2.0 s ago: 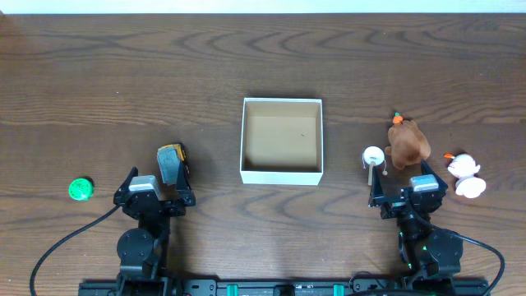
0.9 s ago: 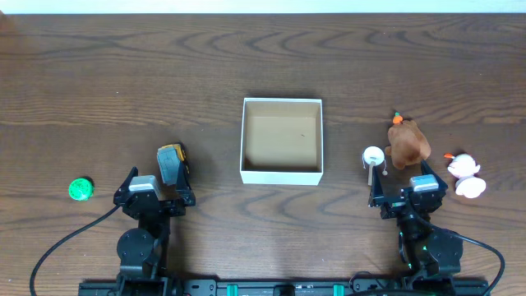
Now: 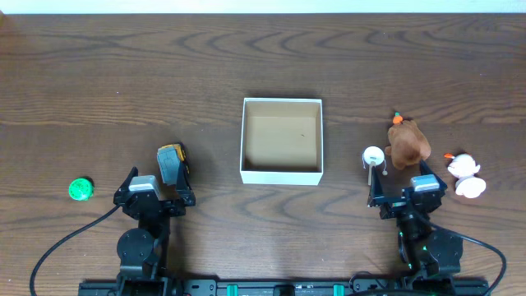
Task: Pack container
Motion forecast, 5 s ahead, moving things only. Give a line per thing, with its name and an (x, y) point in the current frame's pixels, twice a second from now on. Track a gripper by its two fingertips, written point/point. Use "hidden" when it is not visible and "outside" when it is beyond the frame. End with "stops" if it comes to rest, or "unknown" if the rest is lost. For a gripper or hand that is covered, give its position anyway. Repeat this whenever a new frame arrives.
brown capybara plush: (408, 143) (408, 143) (408, 143) (407, 143) (406, 144) (361, 99) (296, 104) (288, 134) (289, 132) (291, 133) (293, 134)
robot's left gripper: (138, 170)/(180, 165) (129, 164)/(172, 155) (128, 157)/(174, 145) (130, 163)/(175, 151) stops
robot's right gripper: (374, 167)/(418, 162) (387, 161)/(430, 163) (415, 116)/(461, 121) (402, 134)/(442, 137) (410, 147)/(412, 147) (394, 97)/(397, 96) (300, 109)/(303, 107) (298, 138)/(300, 135) (296, 133)/(302, 127) (290, 138)/(312, 118) (282, 106)/(317, 85)

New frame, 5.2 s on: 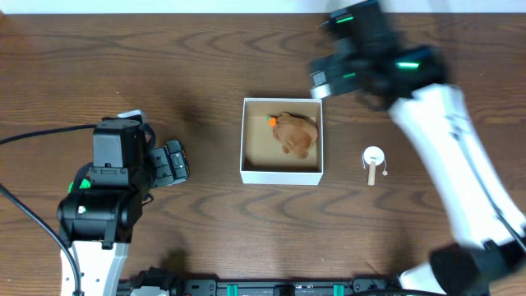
yellow and grey toy truck: hidden (173, 164) (173, 164) (173, 164) (175, 164) (182, 153) (191, 140) (233, 130) (261, 132) (262, 147) (262, 147)
robot's left gripper: (131, 163)/(176, 151) (152, 157)/(191, 148) (149, 163)/(186, 150) (155, 166)/(188, 154) (162, 164)/(182, 157) (164, 164)/(180, 158) (181, 134)/(200, 131) (244, 122)/(263, 125) (252, 126)/(269, 128) (240, 126)/(279, 131) (195, 119)/(242, 121)
robot's right gripper: (327, 70)/(373, 60) (395, 87)/(443, 93) (392, 93)/(439, 98) (392, 96)/(439, 101) (392, 97)/(439, 101) (392, 97)/(439, 101) (392, 97)/(439, 101) (392, 97)/(439, 101) (392, 98)/(439, 102) (392, 99)/(439, 103) (407, 99)/(456, 107)

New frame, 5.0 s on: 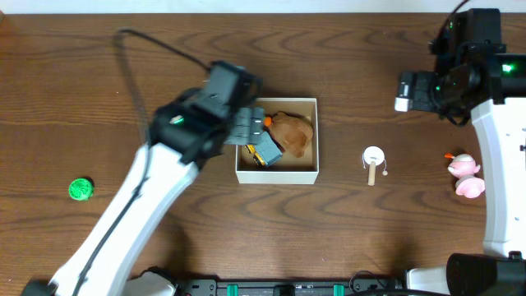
pink and white duck toy: (466, 175) (465, 175) (464, 175) (461, 173) (401, 152) (312, 119) (287, 147) (291, 161) stops
robot's left gripper: (195, 119)/(242, 121) (116, 142)/(158, 119) (126, 145)/(166, 123) stops
robot's right gripper: (407, 99)/(456, 107) (465, 146)/(506, 174) (455, 165)/(492, 191) (465, 185)/(470, 189) (443, 135)/(443, 135) (329, 118)/(329, 118) (298, 151)/(307, 144) (294, 125)/(331, 103) (377, 123)/(424, 132) (358, 162)/(398, 172) (356, 166)/(389, 176)

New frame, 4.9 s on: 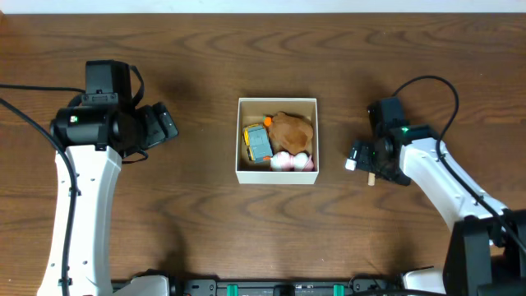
white rattle drum with wooden handle: (374, 162) (374, 162) hidden hidden hidden hidden (304, 99) (281, 144) (268, 160) stops
robot's left gripper: (126, 148)/(167, 127) (126, 148)/(167, 127) (126, 148)/(167, 127) (126, 148)/(167, 127) (126, 148)/(167, 127) (126, 149)/(167, 128) (126, 150)/(167, 129) (126, 150)/(167, 129) (87, 167)/(121, 135) (44, 198)/(61, 158) (76, 206)/(93, 172)
robot's right gripper: (355, 163)/(391, 174) (357, 172)/(385, 181) (357, 175)/(385, 184) (363, 177)/(378, 182) (368, 179)/(372, 180) (365, 138)/(369, 138) (300, 134)/(303, 132) (289, 161)/(303, 148) (351, 115)/(389, 111) (373, 125)/(411, 128) (373, 126)/(411, 128)

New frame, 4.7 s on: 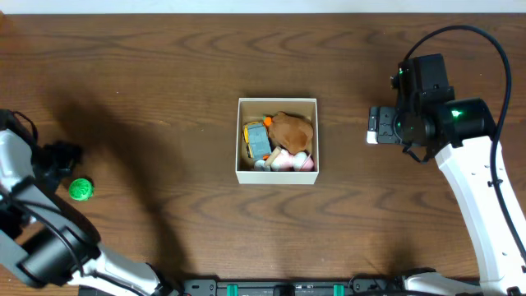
green round toy: (81, 189) (81, 189) (83, 187) (87, 185) hidden hidden (261, 153) (257, 158) (251, 165) stops
robot's left gripper: (64, 201)/(81, 165) (77, 206)/(95, 172) (82, 199)/(92, 180) (84, 197)/(93, 181) (109, 130)/(125, 117) (231, 117)/(252, 119) (253, 143)/(272, 147) (234, 128)/(272, 137) (156, 104)/(201, 98) (115, 108)/(164, 96) (110, 173)/(160, 163)
robot's right gripper: (373, 126)/(411, 128) (373, 125)/(411, 128) (373, 125)/(411, 128) (373, 125)/(411, 128) (373, 115)/(411, 119) (377, 113)/(415, 118) (377, 113)/(415, 118) (377, 113)/(415, 119) (377, 91)/(423, 99) (391, 79)/(440, 87) (401, 160)/(448, 171)

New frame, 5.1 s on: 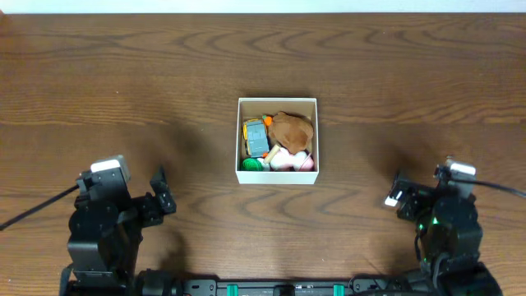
robot's left gripper: (111, 180)/(160, 169) (113, 185)/(161, 174) (113, 185)/(161, 174) (113, 185)/(162, 174) (113, 185)/(162, 174) (113, 185)/(162, 174) (112, 200)/(160, 190) (124, 178)/(167, 168) (126, 176)/(168, 165) (129, 173)/(170, 164) (129, 173)/(170, 164)
robot's right gripper: (400, 168)/(446, 180) (398, 182)/(443, 194) (390, 163)/(436, 169) (380, 162)/(424, 161) (371, 168)/(415, 162) stops

